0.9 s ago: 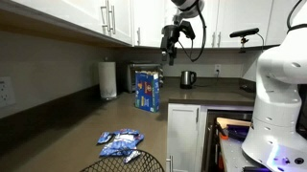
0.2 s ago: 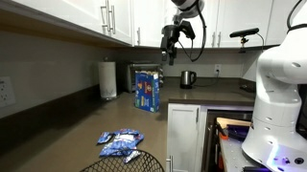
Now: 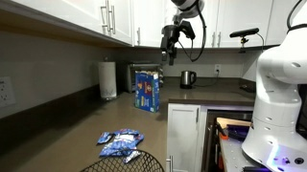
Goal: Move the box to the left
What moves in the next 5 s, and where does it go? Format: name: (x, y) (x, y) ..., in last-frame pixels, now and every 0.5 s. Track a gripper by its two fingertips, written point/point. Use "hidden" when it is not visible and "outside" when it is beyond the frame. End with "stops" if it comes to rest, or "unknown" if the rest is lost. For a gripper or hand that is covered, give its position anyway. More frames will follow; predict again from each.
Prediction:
gripper: (171, 66)/(164, 62) (170, 65)/(163, 62) (164, 61)/(158, 60) (157, 63)/(151, 62) (153, 72)/(147, 72) (150, 76)/(144, 77) (151, 80)/(145, 81) (150, 84)/(147, 85) (148, 86)/(148, 86) (152, 87)/(152, 87) (156, 89)/(156, 89)

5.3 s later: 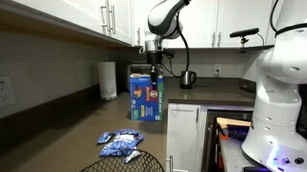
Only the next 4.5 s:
blue Annie's snack box: (147, 97) (144, 98) (142, 100) (141, 100) stops
gripper: (155, 90)/(155, 90) (153, 90)/(153, 90) (151, 90)/(151, 90) (151, 90)/(151, 90) (149, 88)/(149, 89) (149, 88)/(149, 88) (150, 90)/(150, 90) (151, 89)/(150, 92) (151, 84)/(148, 89) (150, 81)/(147, 86)

